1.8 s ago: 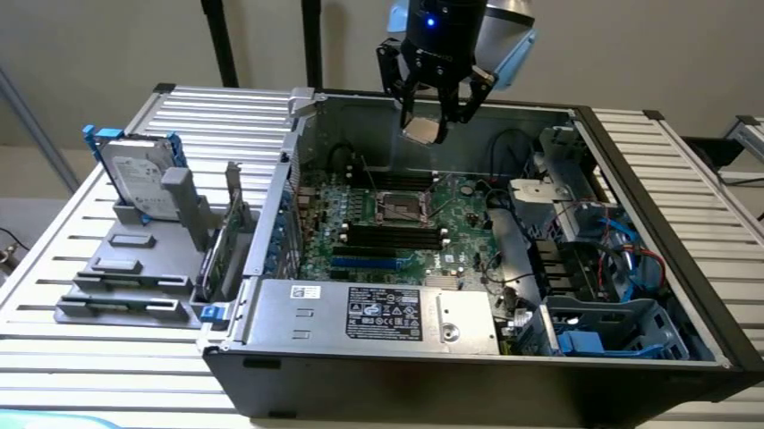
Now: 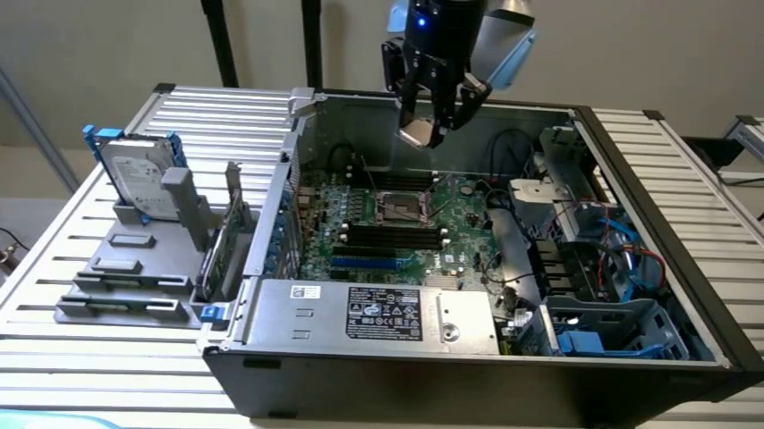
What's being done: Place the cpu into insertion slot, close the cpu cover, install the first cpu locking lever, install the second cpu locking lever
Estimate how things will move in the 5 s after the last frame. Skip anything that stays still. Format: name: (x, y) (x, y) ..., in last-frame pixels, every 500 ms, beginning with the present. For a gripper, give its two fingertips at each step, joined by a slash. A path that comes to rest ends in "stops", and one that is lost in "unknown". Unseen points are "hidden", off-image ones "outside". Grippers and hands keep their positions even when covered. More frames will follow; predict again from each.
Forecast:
gripper: (433, 143)/(407, 126) (432, 144)/(409, 127) (432, 145)/(410, 127) (432, 146)/(412, 127) (431, 148)/(414, 128) (430, 149)/(416, 129) (429, 150)/(417, 130) (428, 151)/(420, 130) (428, 153)/(421, 132) (426, 155)/(422, 135) (421, 157)/(419, 137)

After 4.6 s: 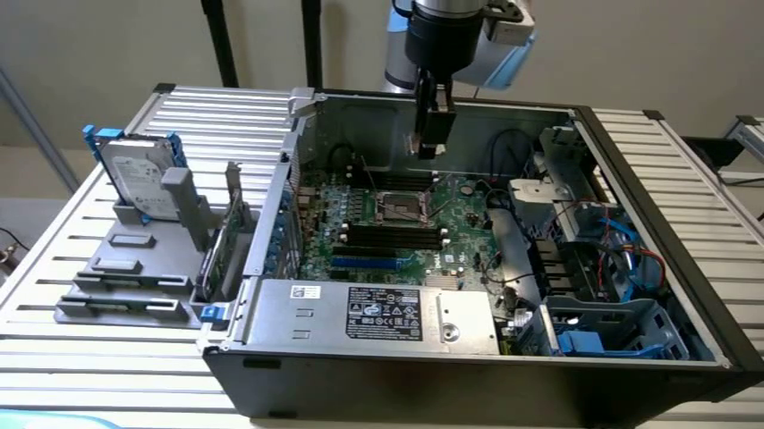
square silver cpu: (426, 143) (422, 147) (418, 150) (413, 154) (412, 159) (411, 164) (410, 168) (409, 173) (408, 178) (406, 183) (406, 187)
gripper: (425, 156)/(422, 135) (420, 158)/(418, 137) (413, 161)/(412, 141) (411, 165)/(410, 145) (411, 170)/(409, 150) (410, 176)/(408, 155) (409, 181)/(408, 160) (408, 186)/(407, 165) (408, 190)/(406, 170) (407, 194)/(406, 174) (406, 198)/(405, 178)

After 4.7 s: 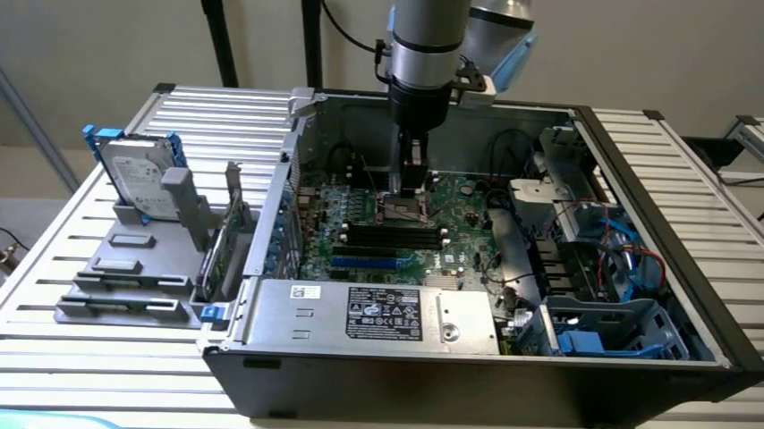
square silver cpu: (406, 185) (406, 188) (405, 192) (405, 195) (405, 199) stops
gripper: (406, 196)/(405, 175) (405, 200)/(405, 179) (405, 203)/(404, 183) (404, 207)/(403, 186) (403, 209)/(403, 189) (403, 212)/(402, 192) stops

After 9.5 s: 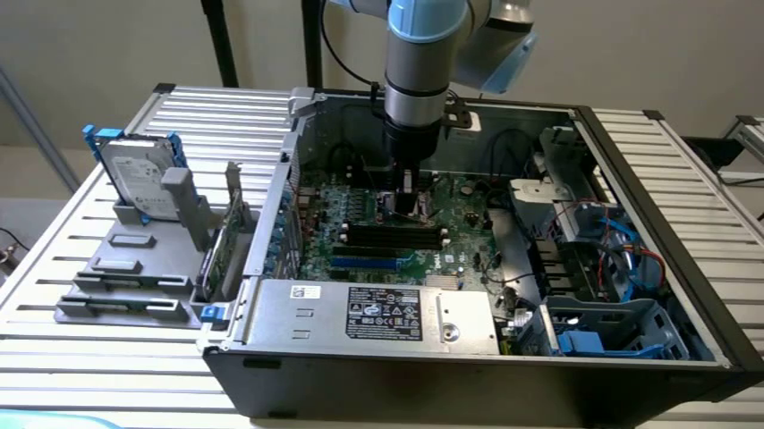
gripper: (400, 219)/(400, 199) (400, 219)/(400, 199) (400, 219)/(400, 199) (400, 219)/(400, 199) (400, 219)/(400, 199) (400, 221)/(400, 197) (400, 218)/(400, 195) (401, 213)/(401, 189) (396, 207)/(396, 190) (385, 202)/(385, 195) (376, 198)/(376, 198)

